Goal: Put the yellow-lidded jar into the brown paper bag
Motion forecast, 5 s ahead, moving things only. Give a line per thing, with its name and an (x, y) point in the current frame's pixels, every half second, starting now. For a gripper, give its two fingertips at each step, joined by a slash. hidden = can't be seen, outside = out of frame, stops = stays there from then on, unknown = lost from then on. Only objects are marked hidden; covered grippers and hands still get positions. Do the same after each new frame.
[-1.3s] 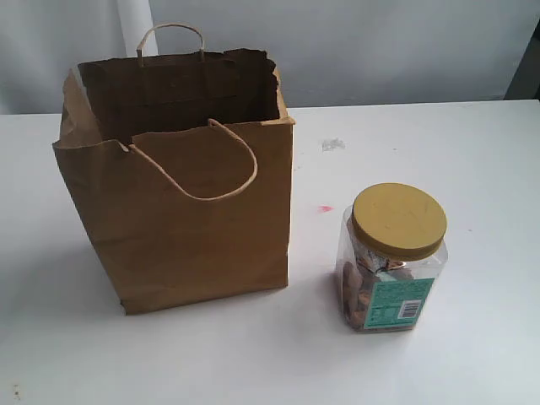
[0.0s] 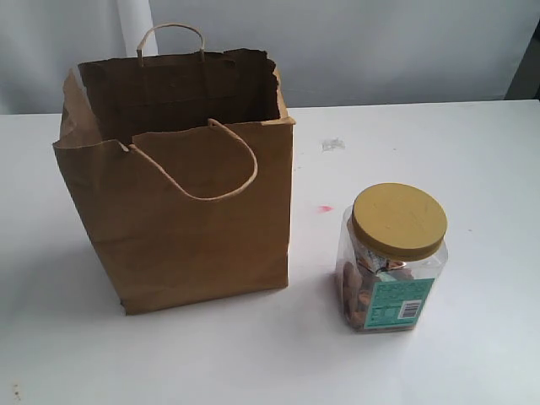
yellow-lidded clear jar: (391, 257) (391, 257) (391, 257) (391, 257) (391, 257) (391, 257) (391, 257) (391, 257) (391, 257) (393, 258) (397, 135)
robot's right gripper: outside (526, 173)/(526, 173) (485, 122)/(485, 122) (438, 169)/(438, 169) (432, 176)/(432, 176) (378, 183)/(473, 159) (360, 203)/(450, 186) (352, 213)/(438, 196) (350, 226)/(433, 209) (354, 228)/(431, 212) (355, 113)/(444, 100)

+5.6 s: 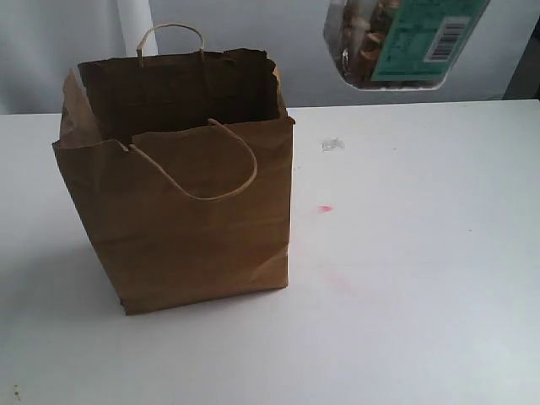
yellow-lidded clear jar: (407, 19) (236, 3) (136, 34) (155, 64) hidden hidden hidden hidden hidden hidden hidden
robot's right gripper: outside outside outside (98, 10)/outside (135, 138)/(205, 112) (149, 182)/(212, 154) (147, 183)/(210, 156) (147, 183)/(210, 156) (141, 188)/(213, 162) (139, 184)/(211, 160) (134, 87)/(173, 80)

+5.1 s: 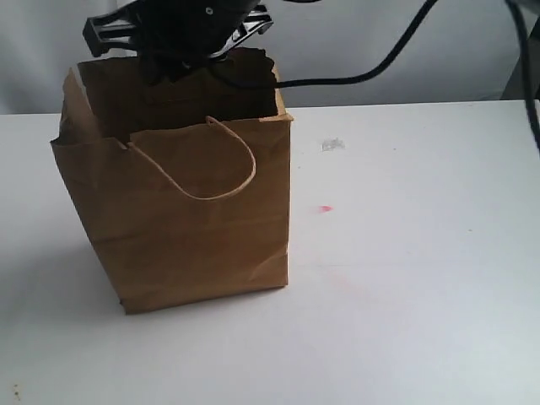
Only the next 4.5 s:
robot's right gripper: (144, 76)/(167, 72) outside (373, 63)/(373, 63) (438, 254)/(438, 254) (471, 222)/(471, 222) outside outside outside stops

